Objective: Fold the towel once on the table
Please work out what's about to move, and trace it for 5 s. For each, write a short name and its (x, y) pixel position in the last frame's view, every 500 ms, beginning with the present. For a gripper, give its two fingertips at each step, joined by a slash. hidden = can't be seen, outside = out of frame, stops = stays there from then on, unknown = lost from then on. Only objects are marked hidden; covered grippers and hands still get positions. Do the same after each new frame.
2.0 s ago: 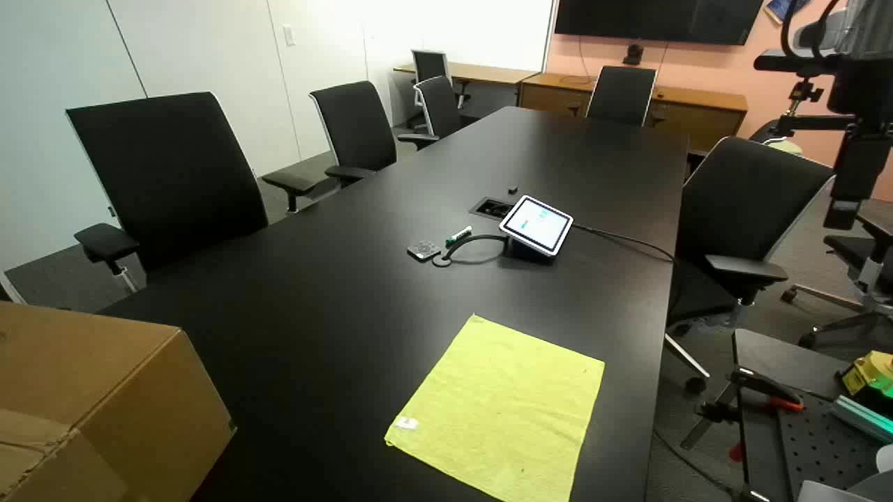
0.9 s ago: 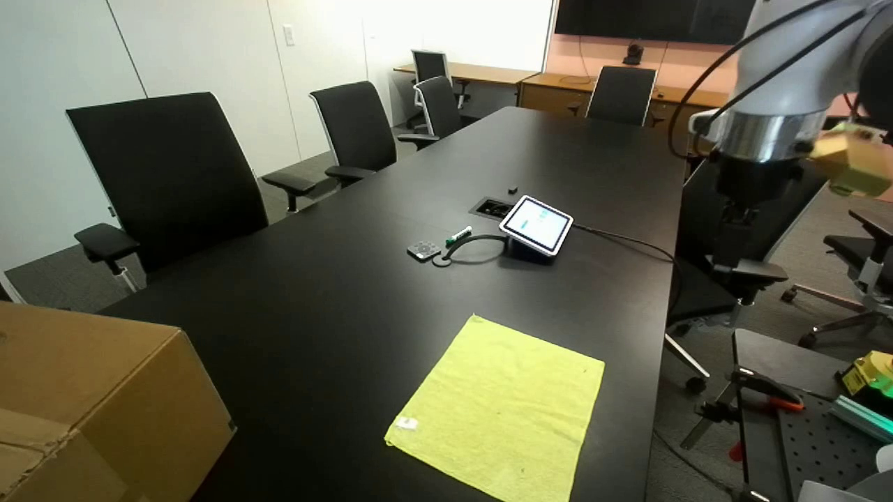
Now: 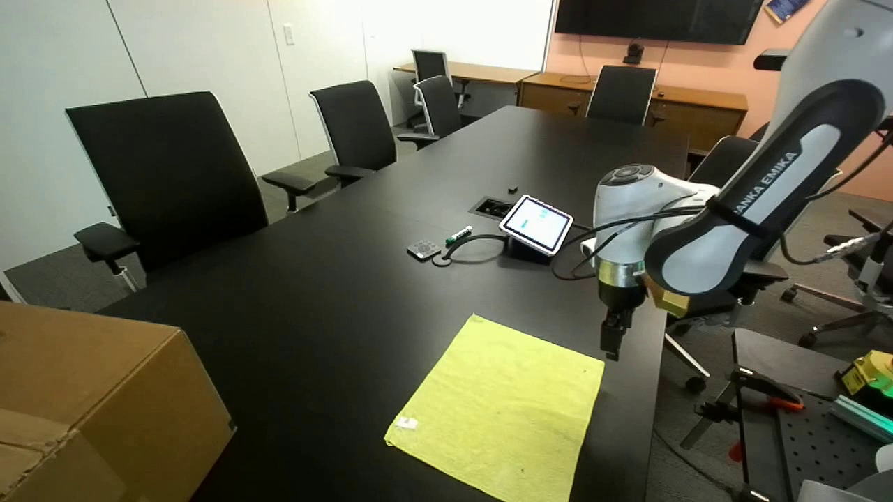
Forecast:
yellow towel: (504, 411) (504, 411) (504, 411) (503, 410) (504, 409) (506, 409) (515, 406) (521, 403) (514, 399) (505, 396) (497, 392)
gripper: (624, 326)/(613, 356) (605, 342)/(586, 370) (591, 354)/(569, 379) (587, 351)/(563, 375) (590, 355)/(569, 377) (592, 360)/(574, 380) (589, 366)/(583, 372) (597, 366)/(595, 367) (591, 353)/(590, 354) (559, 329)/(558, 329) (519, 310)/(517, 311)

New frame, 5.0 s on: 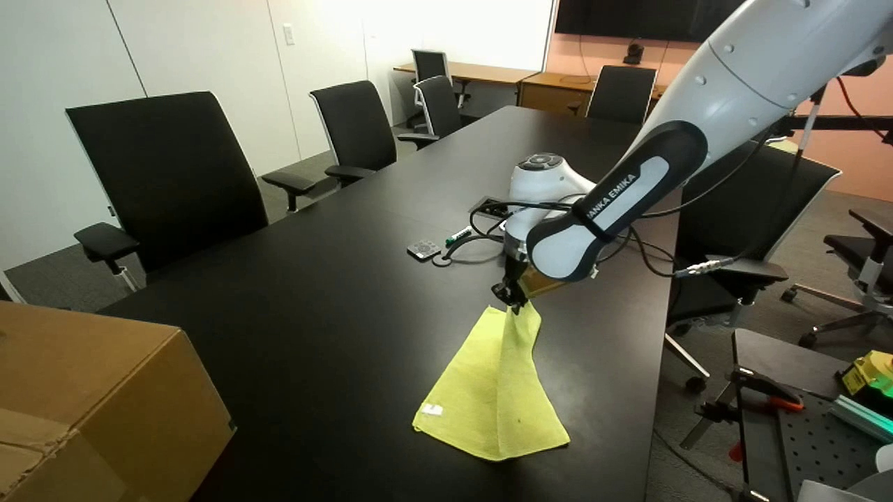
gripper: (519, 310)/(517, 311) (500, 299)/(487, 301) (510, 309)/(477, 318) (541, 360)/(513, 387) (549, 378)/(533, 417) (546, 397)/(540, 440) (550, 393)/(547, 435) (552, 398)/(549, 439) (547, 399)/(543, 440) (546, 399)/(543, 439) (543, 407)/(541, 429)

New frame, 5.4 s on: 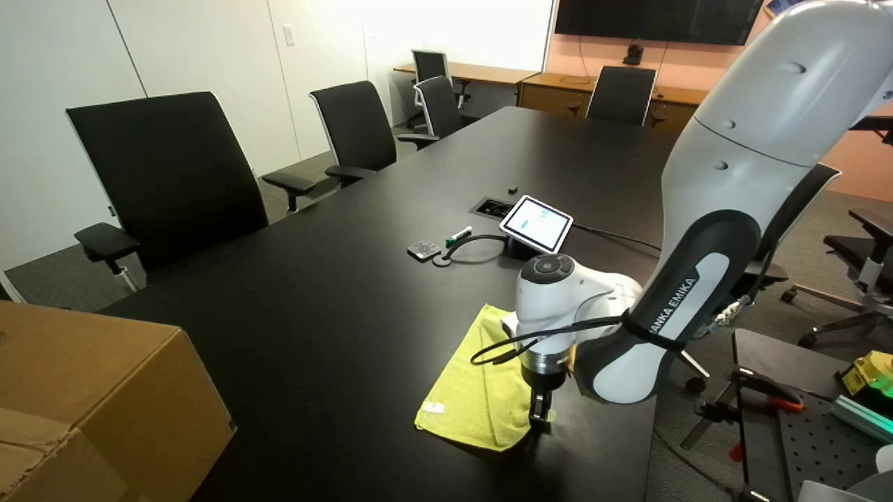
yellow towel: (488, 383) (483, 381) (477, 379) stops
gripper: (542, 406)/(540, 422) (535, 398)/(535, 400) (513, 377)/(512, 379) (473, 360)/(473, 362) (467, 374)/(466, 375) (446, 376)/(445, 379) (434, 352)/(423, 378) (460, 312)/(438, 346) (550, 270)/(527, 303) (628, 241)/(605, 273) (692, 208)/(673, 237)

